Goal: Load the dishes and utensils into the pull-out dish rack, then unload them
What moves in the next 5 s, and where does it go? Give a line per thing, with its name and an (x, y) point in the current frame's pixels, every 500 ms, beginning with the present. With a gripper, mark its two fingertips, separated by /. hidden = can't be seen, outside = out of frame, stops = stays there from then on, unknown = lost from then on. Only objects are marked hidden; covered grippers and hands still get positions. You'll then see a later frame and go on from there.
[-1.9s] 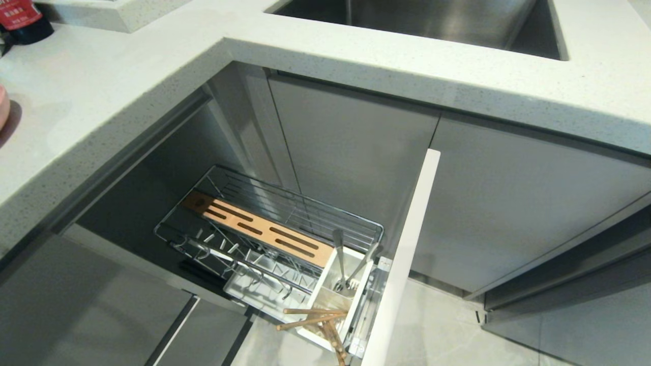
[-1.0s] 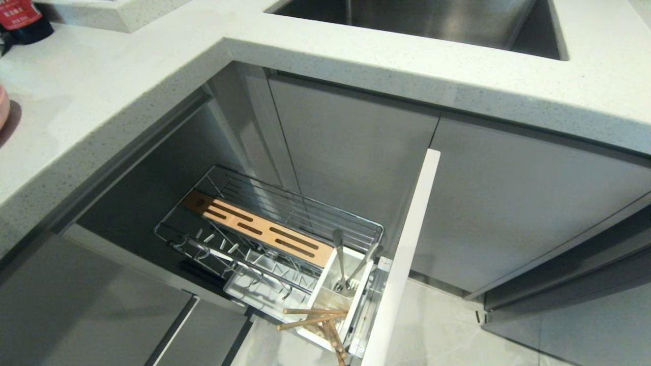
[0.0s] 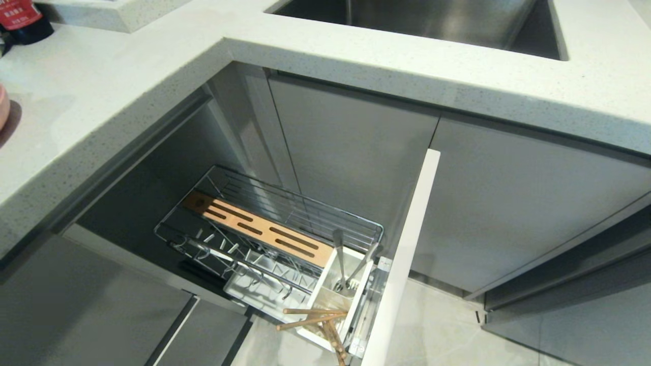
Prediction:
robot's left gripper: outside outside outside outside (73, 33)/(74, 32) (190, 143)/(191, 143) (257, 216)/(258, 216) (298, 216)/(299, 216) (318, 225)/(342, 236) (318, 232)/(359, 253) (319, 235)/(365, 257)

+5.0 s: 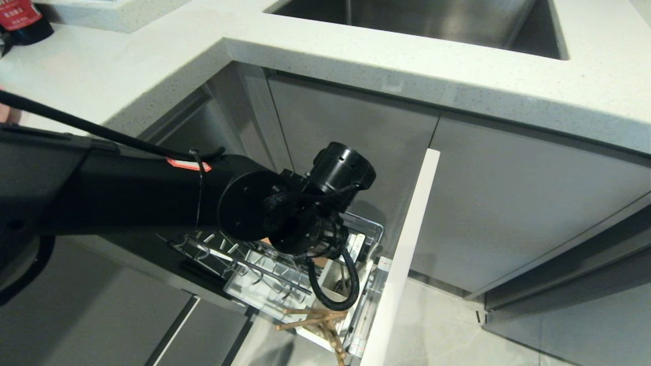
metal spoon: (356, 271) (356, 271) (356, 271) (356, 271) (344, 268) (331, 261) (322, 256) (314, 252) hidden hidden hidden
pull-out dish rack: (297, 260) (297, 260) (297, 260) (297, 260) (294, 259) (287, 257) (283, 255) (281, 254) (281, 254) (277, 253) (276, 252)
pair of wooden chopsticks: (312, 317) (312, 317) (312, 317) (312, 317) (309, 316) (302, 313) (297, 311) (294, 310) (292, 310) (288, 308) (286, 307)
robot's left gripper: (319, 235)/(365, 257) (321, 233)/(368, 254) (320, 234)/(368, 256) (332, 240)/(355, 250) (341, 243)/(346, 246) (334, 233)/(339, 235) (331, 223)/(332, 223) (325, 219)/(327, 220) (319, 206)/(320, 207) (311, 196)/(312, 196) (306, 183)/(307, 183)

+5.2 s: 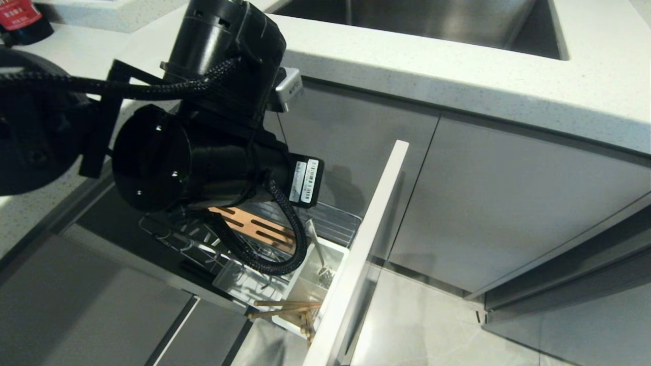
metal spoon: hidden hidden (199, 75) (151, 46) (102, 17) hidden hidden hidden hidden hidden hidden
robot's left gripper: (303, 178)/(304, 178) (278, 134)/(279, 134) (194, 33)/(195, 33) outside outside outside outside outside outside outside outside

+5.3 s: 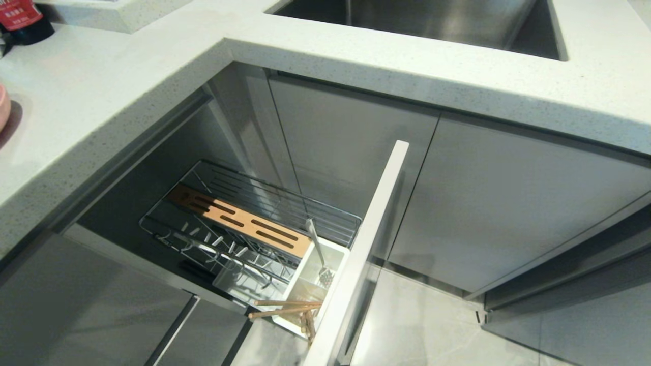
robot's left gripper: outside outside outside outside outside outside outside outside (196, 118)/(197, 118) (228, 195)/(229, 195) (246, 261)/(247, 261)

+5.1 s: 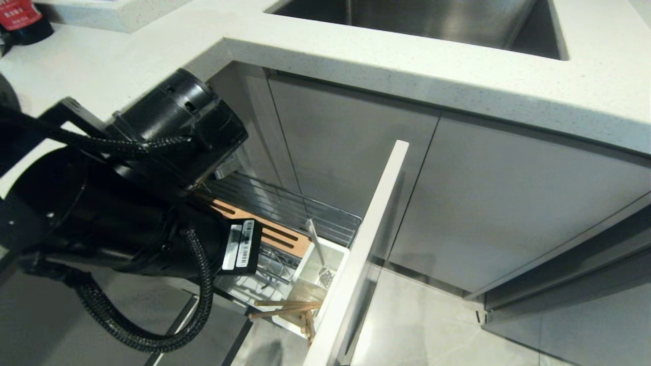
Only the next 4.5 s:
robot's left gripper: (245, 269)/(247, 269) (248, 310)/(249, 311) (227, 307)/(265, 314) (223, 324)/(275, 338) (234, 325)/(290, 335) (230, 330)/(286, 343) (234, 329)/(291, 340) (238, 328)/(290, 338) (267, 331)/(273, 332) (268, 330)/(273, 331)

